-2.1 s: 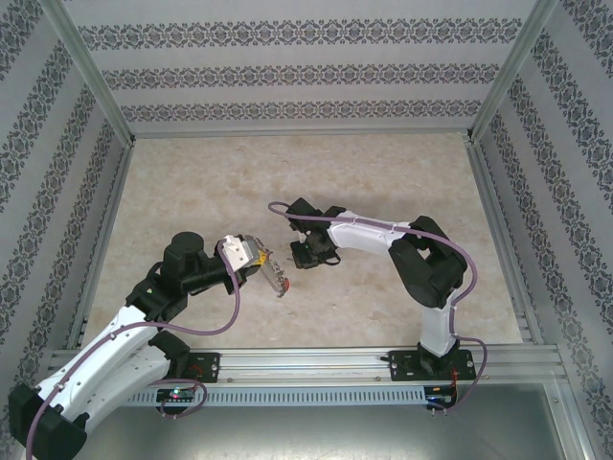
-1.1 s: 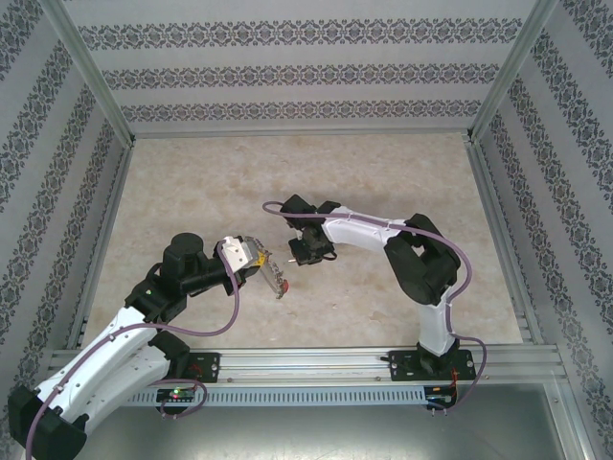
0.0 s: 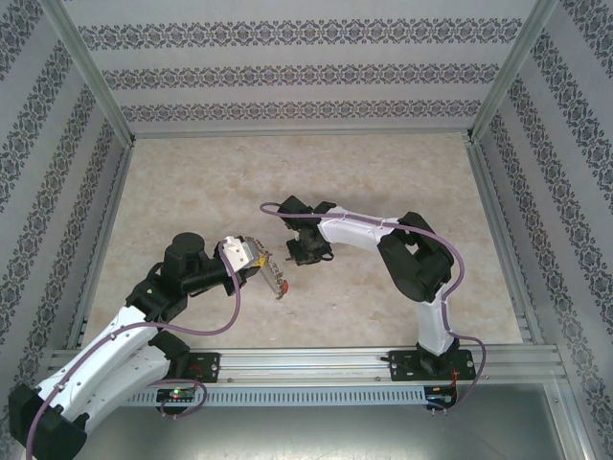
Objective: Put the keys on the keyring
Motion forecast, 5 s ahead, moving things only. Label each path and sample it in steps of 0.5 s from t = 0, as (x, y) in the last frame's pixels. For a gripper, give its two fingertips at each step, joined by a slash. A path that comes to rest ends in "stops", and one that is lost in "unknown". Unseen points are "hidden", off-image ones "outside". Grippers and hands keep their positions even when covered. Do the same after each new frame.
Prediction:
key with black tag: (293, 259) (292, 260) (292, 260) (292, 260) (292, 260) (292, 260) (292, 260) (292, 260) (294, 261) (313, 243) (322, 262)
robot's right gripper: (303, 260)/(307, 258) (301, 258)/(306, 257) (301, 257)/(306, 255) (301, 257)/(306, 255) (301, 255)/(306, 253) (302, 254)/(305, 253) (301, 254)/(305, 253) (301, 255)/(305, 254) (303, 254)/(303, 254) (317, 235)/(317, 235) (311, 242)/(311, 242)

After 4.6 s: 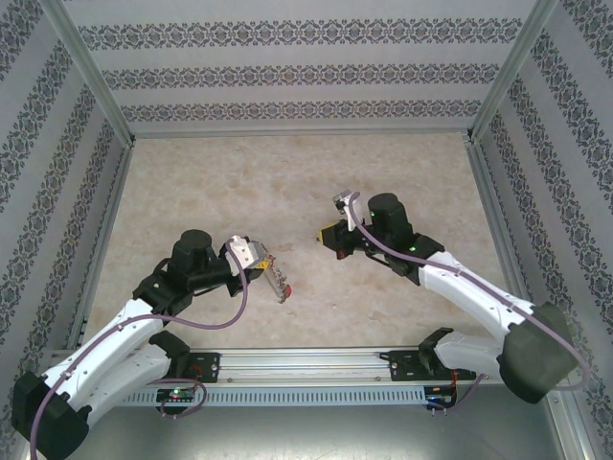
metal keyring plate with rings: (270, 271) (269, 269) (268, 267) (267, 268) (266, 268) (267, 269) (268, 269) (269, 270) (274, 275) (283, 277) (285, 276)
key with black tag: (318, 239) (323, 268) (328, 297) (323, 294) (316, 287) (316, 287) (316, 287) (316, 274) (318, 264) (306, 276) (298, 273)
robot's left gripper: (268, 262)/(268, 263) (270, 261)/(270, 262) (267, 259)/(267, 260) (264, 259)/(264, 260) (264, 260)/(264, 261) (264, 260)/(264, 261) (264, 260)/(264, 261) (264, 260)/(264, 261) (272, 265)/(272, 266) (281, 268)/(281, 269) (284, 266)/(284, 267)
robot's right gripper: (318, 233)/(318, 233) (312, 244)/(312, 244) (327, 286)/(327, 286) (314, 277)/(315, 277) (311, 277)/(314, 276) (312, 277)/(314, 276) (314, 277)/(314, 277) (316, 263)/(316, 263) (319, 255)/(319, 255) (305, 266)/(305, 266) (292, 266)/(292, 266)

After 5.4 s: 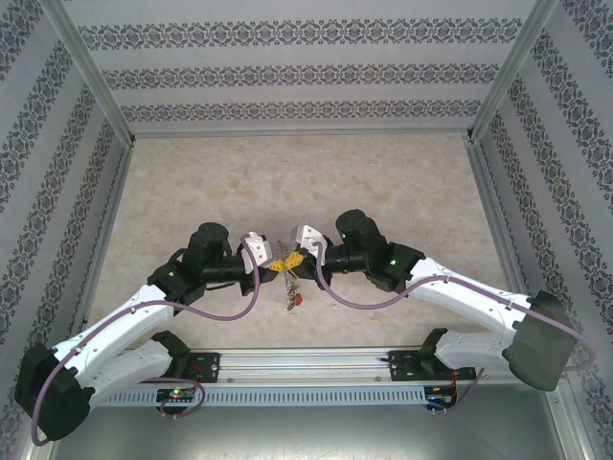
key with red tag: (297, 299) (299, 297) (301, 294) (303, 290) (304, 288) (298, 293) (295, 298) (298, 299) (301, 297) (298, 299) (294, 300)
robot's right gripper: (286, 266)/(286, 265) (286, 261)/(286, 261) (286, 256)/(286, 255) (290, 252)/(290, 252) (291, 257)/(291, 257) (290, 257)/(290, 257) (289, 258)/(290, 258) (288, 261)/(288, 261) stops

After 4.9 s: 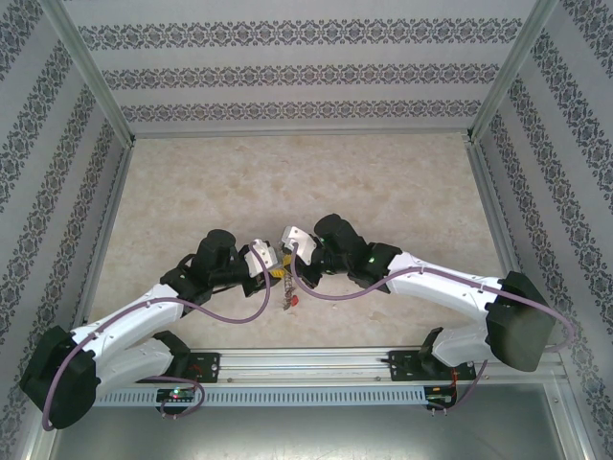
key with red tag: (294, 300) (292, 299) (297, 295) (299, 293) (302, 293) (301, 294) (298, 296) (295, 296) (298, 293) (303, 292) (306, 294)

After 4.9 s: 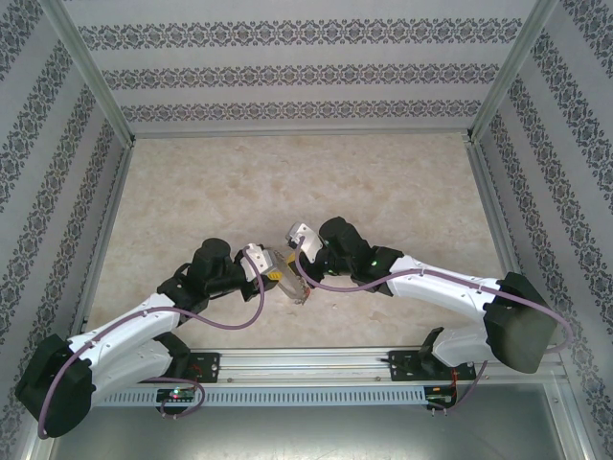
key with red tag: (306, 293) (304, 293) (304, 291) (304, 292) (305, 291) (303, 294) (300, 293) (295, 296) (305, 288) (312, 281) (316, 281)

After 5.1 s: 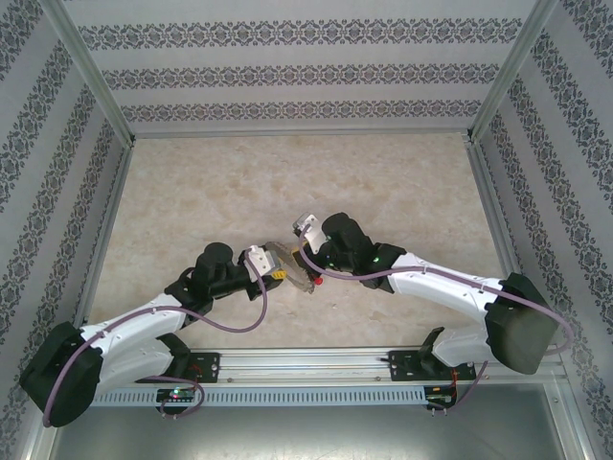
key with red tag: (317, 281) (308, 288) (311, 287) (313, 287) (314, 288) (313, 288) (304, 290) (304, 291) (306, 292) stops
robot's left gripper: (282, 262)/(286, 273) (286, 259)/(290, 271) (290, 261)/(290, 263) (288, 261)/(288, 262) (288, 259)/(293, 270) (292, 258)/(295, 266) (294, 261)/(294, 262) (294, 260)/(294, 261) (293, 257)/(297, 266) stops

